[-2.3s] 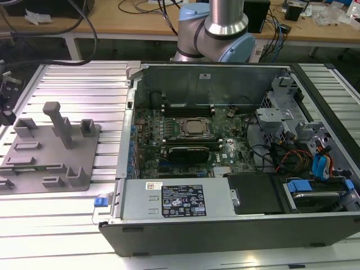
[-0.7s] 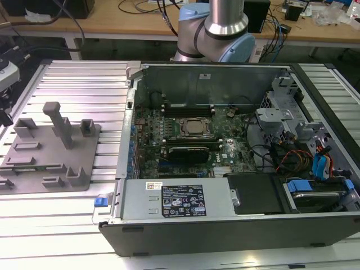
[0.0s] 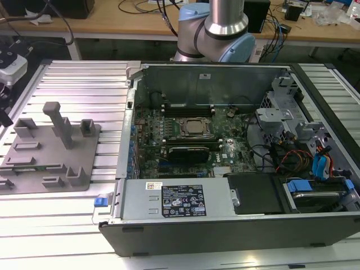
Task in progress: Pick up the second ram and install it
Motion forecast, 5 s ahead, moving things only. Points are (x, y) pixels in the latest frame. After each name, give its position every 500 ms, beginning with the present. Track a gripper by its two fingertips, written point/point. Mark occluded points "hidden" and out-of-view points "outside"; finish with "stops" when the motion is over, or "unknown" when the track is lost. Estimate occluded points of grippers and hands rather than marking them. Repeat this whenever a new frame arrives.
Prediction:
gripper: (2, 135)/(2, 135) (1, 135)/(1, 135) (1, 136)/(1, 136) (0, 136)/(0, 136) outside (2, 140)/(2, 140) (4, 143)/(4, 143) (5, 144)/(5, 144) (6, 146)/(6, 146) (6, 147)/(6, 147) (8, 149)/(8, 149)

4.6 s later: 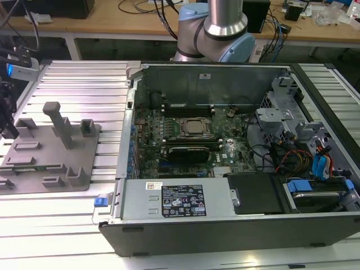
gripper: (6, 147)/(6, 147) (8, 150)/(8, 150) (11, 155)/(11, 155) (10, 158)/(10, 158) (9, 165)/(9, 165) (10, 168)/(10, 168) (12, 172)/(12, 172) (13, 173)/(13, 173) (15, 169)/(11, 177) (16, 171)/(13, 178) (17, 173)/(14, 180)

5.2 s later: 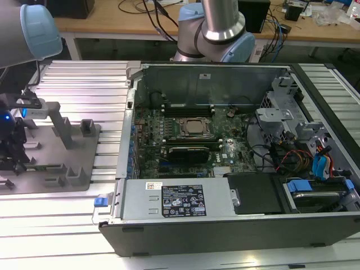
green RAM stick: (30, 168) (30, 168) (30, 168) (30, 168) (30, 168) (30, 167) (30, 167) (29, 167) (27, 166) (26, 164) (24, 161)
gripper: (18, 174)/(15, 181) (19, 175)/(17, 182) (20, 175)/(17, 182) (19, 175)/(17, 182) (19, 177)/(18, 180) (18, 178)/(18, 178) (19, 178)/(19, 178) (19, 178)/(19, 178) (18, 178)/(18, 178) (15, 175)/(15, 175) (13, 171)/(13, 171)

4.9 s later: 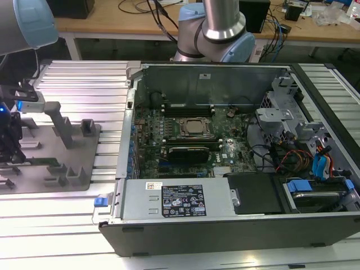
green RAM stick: (25, 162) (23, 159) (21, 157) (19, 154) (17, 152) (15, 149) (12, 145) (8, 140) (4, 136) (3, 131) (2, 126)
gripper: (13, 172)/(13, 172) (10, 169)/(10, 169) (7, 165)/(7, 165) (5, 162)/(5, 162) (4, 161)/(4, 161) (3, 160)/(3, 160) outside outside outside outside outside

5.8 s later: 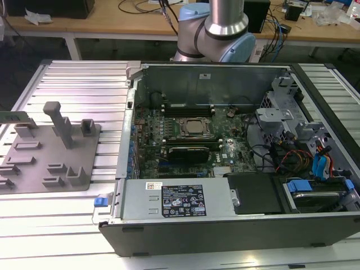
green RAM stick: (0, 118) (0, 110) (0, 103) (0, 95) (1, 94) (2, 94) (2, 94) (3, 94) (8, 94) (18, 94) (28, 94)
gripper: outside outside outside outside outside outside outside outside outside (6, 102)/(6, 102) (15, 102)/(15, 102)

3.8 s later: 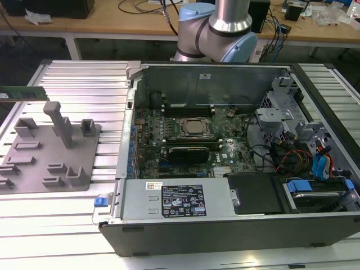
green RAM stick: (4, 94) (14, 94) (24, 94) (35, 94) (45, 94) (55, 94) (66, 94) (78, 94) (98, 94) (125, 96) (150, 99)
gripper: outside (4, 102)/(4, 102) (11, 102)/(11, 102) (23, 102)/(23, 102) (34, 102)/(34, 102) (43, 102)/(43, 102) (52, 102)/(52, 102) (67, 102)/(67, 102) (86, 102)/(86, 102) (116, 103)/(116, 103) (140, 106)/(140, 106)

